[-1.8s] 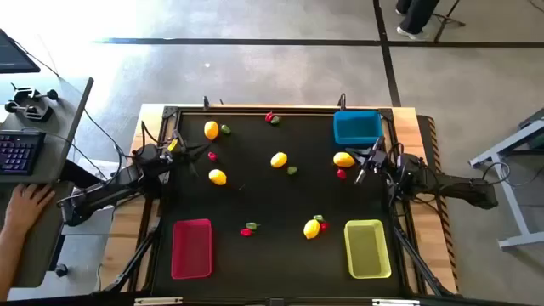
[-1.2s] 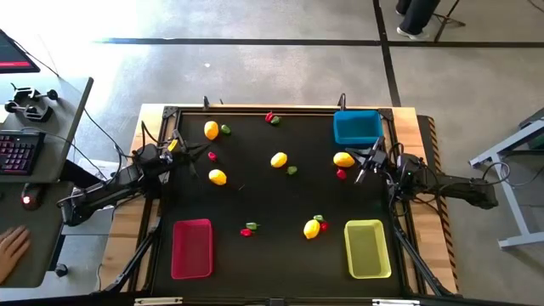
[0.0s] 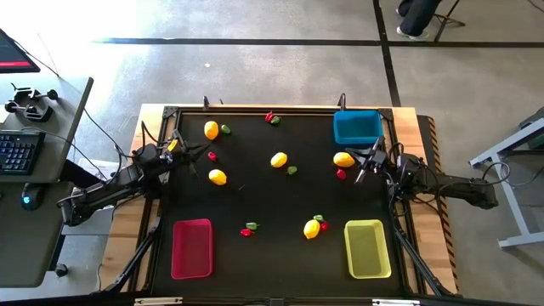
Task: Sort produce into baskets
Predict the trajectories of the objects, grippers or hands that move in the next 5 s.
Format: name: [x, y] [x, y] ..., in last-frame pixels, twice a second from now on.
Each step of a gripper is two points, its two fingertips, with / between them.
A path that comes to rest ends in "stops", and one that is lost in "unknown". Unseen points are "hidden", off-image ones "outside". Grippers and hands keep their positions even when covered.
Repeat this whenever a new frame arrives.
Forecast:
right gripper: [345, 150]/[346, 149] [345, 150]/[346, 149] [345, 149]/[346, 148] [348, 145]/[348, 144] [339, 156]/[340, 154] [326, 175]/[327, 170] [324, 207]/[319, 200] [324, 220]/[314, 213] stops

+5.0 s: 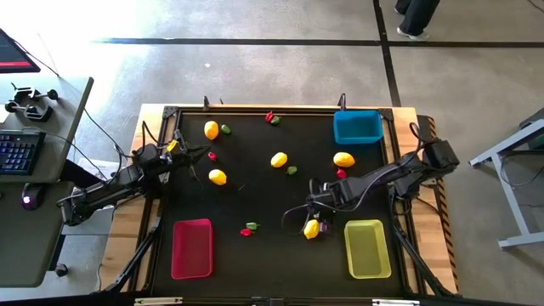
small green pepper: [318, 216] hidden hidden hidden hidden hidden hidden hidden [356, 232] stops
right gripper: [321, 218]/[315, 214] [323, 214]/[317, 211] [330, 212]/[324, 209] [360, 230]/[355, 226] [359, 233]/[354, 228] [359, 235]/[352, 229] [360, 235]/[351, 227] [356, 231]/[347, 223] [344, 221]/[335, 212] [314, 190]/[309, 178] [287, 173]/[286, 159]

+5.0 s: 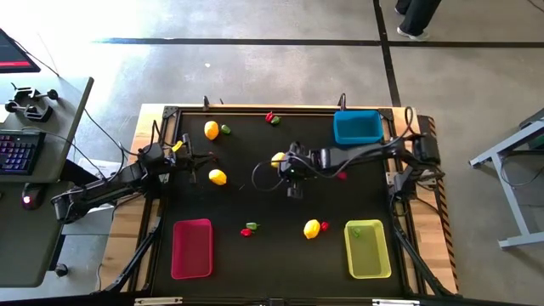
yellow lemon: [279, 160] [279, 160] hidden hidden hidden hidden [325, 126] [333, 123] [341, 120] stops
right gripper: [287, 173]/[286, 159] [282, 169]/[281, 151] [281, 167]/[279, 152] [286, 161]/[283, 149] [299, 150]/[299, 138] [312, 139]/[314, 126] [323, 132]/[327, 119] [331, 129]/[335, 117] [338, 126]/[343, 114] stops

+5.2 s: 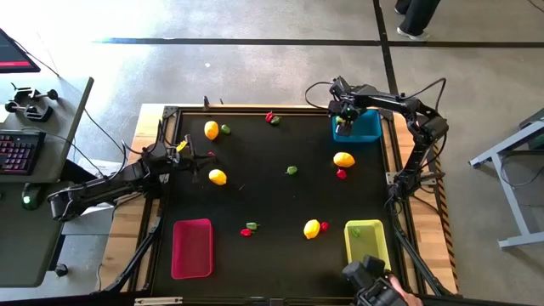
left gripper: [218, 157]/[218, 159] [218, 157]/[218, 159] [217, 156]/[217, 158] [216, 151]/[216, 154] [221, 147]/[219, 150] [217, 153]/[209, 156] stops
right gripper: [340, 128]/[346, 112] [339, 126]/[345, 111] [335, 124]/[340, 112] [318, 122]/[320, 119] [306, 121]/[307, 120] [302, 128]/[302, 126] stops

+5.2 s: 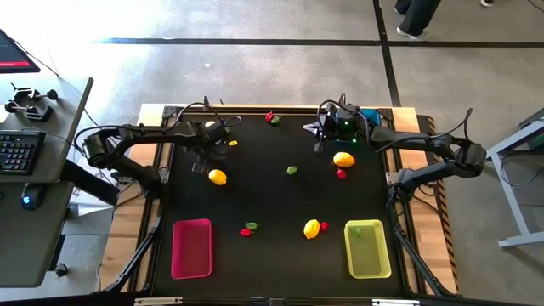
left gripper: [215, 157]/[209, 155] [212, 156]/[206, 154] [207, 178]/[202, 180] [199, 218]/[194, 222] [204, 230]/[199, 235] [207, 234]/[201, 238] [207, 235]/[200, 240] [209, 234]/[199, 241] [210, 233]/[199, 241] [209, 227]/[199, 235] [217, 208]/[209, 219]
right gripper: [303, 128]/[303, 126] [303, 128]/[303, 126] [302, 128]/[302, 127] [295, 140]/[295, 138] [293, 150]/[293, 148] stops

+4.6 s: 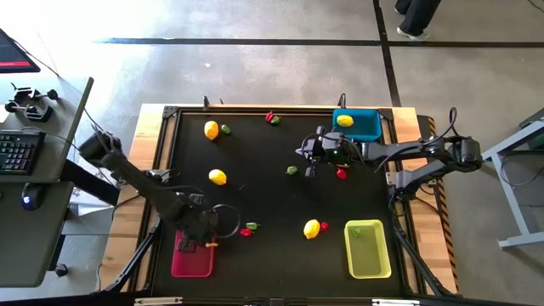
left gripper: [209, 225]/[199, 234] [219, 204]/[211, 215] [227, 184]/[223, 197] [229, 171]/[229, 180] [229, 158]/[230, 160] stops
right gripper: [295, 152]/[295, 150] [294, 151]/[294, 150] [294, 151]/[294, 149] [295, 153]/[295, 151] [295, 156]/[296, 151] [276, 190]/[277, 176] [262, 217]/[259, 201] [258, 227]/[255, 211] [256, 231]/[255, 215] stops

